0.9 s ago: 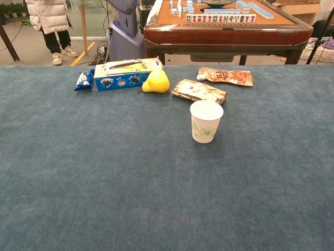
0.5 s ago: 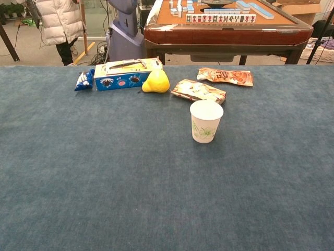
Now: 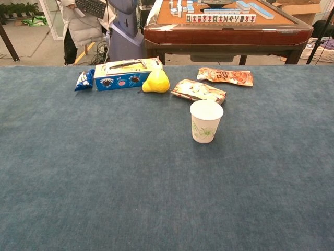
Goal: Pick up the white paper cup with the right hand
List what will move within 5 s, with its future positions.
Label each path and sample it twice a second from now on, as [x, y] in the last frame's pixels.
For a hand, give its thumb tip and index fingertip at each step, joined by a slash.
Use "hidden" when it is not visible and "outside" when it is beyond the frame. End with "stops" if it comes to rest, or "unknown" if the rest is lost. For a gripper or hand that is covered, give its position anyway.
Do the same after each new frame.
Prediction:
white paper cup: [206, 121] [206, 121] [206, 121] [206, 121] [206, 121] [206, 121] [232, 108] [261, 106] [262, 116] [252, 122] [250, 122]
five-fingered robot hand: outside [293, 124]/[257, 72] [249, 122]/[211, 77] [220, 127]/[190, 86] [213, 128]/[187, 93] [210, 124]/[191, 101] [236, 111]/[216, 93] [266, 111]/[242, 97] [271, 122]/[235, 96] [265, 123]/[229, 87] [275, 122]/[245, 84]

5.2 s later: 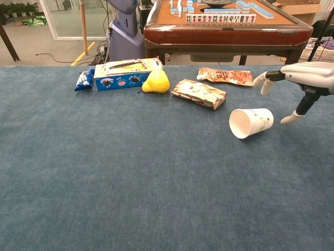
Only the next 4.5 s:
white paper cup: [250, 122] [250, 122] [250, 122] [250, 122] [255, 116] [273, 106] [275, 107] [266, 112] [269, 113] [270, 113]
five-fingered robot hand: [282, 122]/[254, 85] [272, 132]/[247, 104] [270, 134]/[247, 109] [266, 131]/[250, 111] [270, 121]/[255, 105] [288, 105]/[267, 93] [294, 100]/[263, 91] [291, 97]/[246, 83] [300, 87]/[253, 64] outside

